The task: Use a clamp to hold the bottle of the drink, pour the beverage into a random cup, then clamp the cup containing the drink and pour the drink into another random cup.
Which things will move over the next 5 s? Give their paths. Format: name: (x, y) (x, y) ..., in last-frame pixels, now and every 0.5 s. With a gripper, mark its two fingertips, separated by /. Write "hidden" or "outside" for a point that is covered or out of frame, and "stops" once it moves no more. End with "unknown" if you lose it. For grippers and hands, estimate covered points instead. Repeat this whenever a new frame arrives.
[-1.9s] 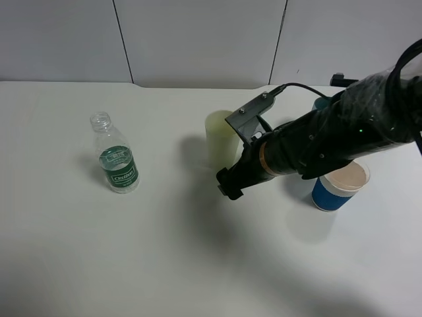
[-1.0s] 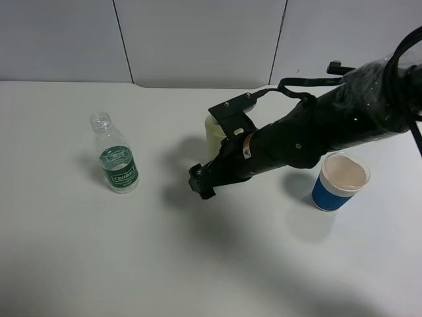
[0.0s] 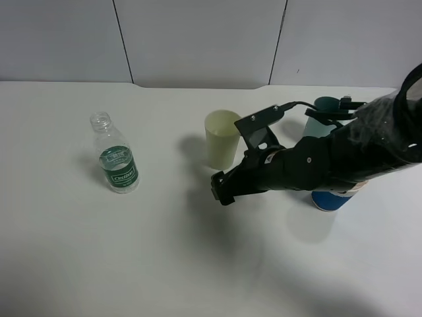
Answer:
pale green cup: (222, 139) (222, 139) (222, 139) (222, 139) (222, 139) (222, 139) (224, 139) (234, 117) (254, 97) (287, 94) (288, 81)
black robot gripper: (213, 177)/(233, 173) (210, 161)/(243, 155) (209, 162)/(247, 150) (208, 157)/(246, 145) (207, 150)/(244, 141) (207, 144)/(243, 136) (209, 143)/(242, 137) (218, 122)/(251, 116) (235, 101)/(270, 96) (270, 95)/(303, 91) (270, 85)/(304, 78)

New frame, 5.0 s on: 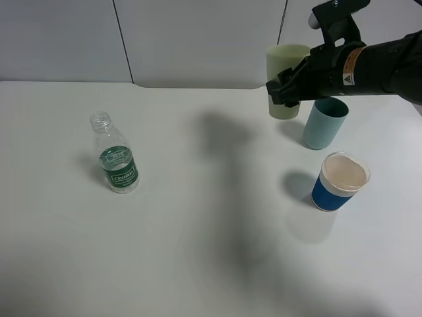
pale green cup: (287, 81) (300, 72) (313, 63) (333, 52) (361, 61) (390, 70) (397, 89) (384, 84) (380, 82) (380, 77) (380, 72)
black robot gripper: (269, 86)/(303, 79) (281, 76)/(316, 69) (293, 67)/(329, 60) (314, 47)/(349, 48) (340, 56)/(377, 57) (367, 65)/(405, 66) (372, 81)/(413, 84) (360, 81)/(400, 76) (357, 86)/(395, 72) (358, 85)/(392, 66) (360, 85)/(392, 59)

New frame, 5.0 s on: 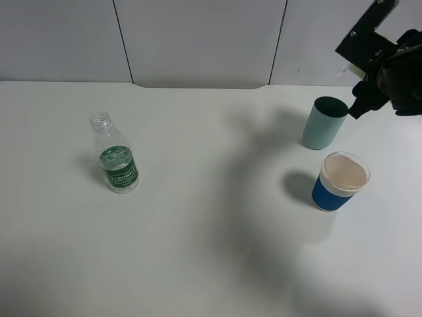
pale green cup: (380, 71) (381, 67) (381, 64) (383, 62) (385, 60) (387, 58) (387, 58) (385, 61) (383, 63) stops
black robot gripper: (360, 85)/(392, 58) (364, 85)/(392, 53) (369, 84)/(392, 49) (373, 82)/(393, 46) (376, 81)/(394, 43) (379, 80)/(395, 41) (382, 79)/(394, 41) (383, 81)/(389, 42) (384, 82)/(384, 43) (386, 84)/(377, 46) (376, 80)/(383, 48)

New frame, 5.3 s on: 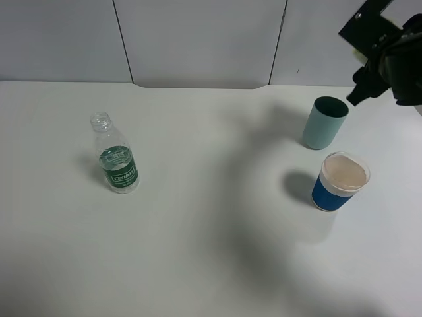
pale green cup: (380, 63) (296, 31) (246, 37) (224, 69) (211, 98) (202, 117) (201, 120) (201, 122) stops
black robot gripper: (361, 73)/(395, 52) (276, 33)/(313, 24) (234, 42)/(261, 28) (207, 76)/(240, 65) (197, 107)/(227, 94) (190, 129)/(219, 113) (188, 134)/(222, 115) (185, 140)/(225, 118) (215, 114)/(252, 94) (271, 64)/(296, 50) (309, 30)/(326, 20)

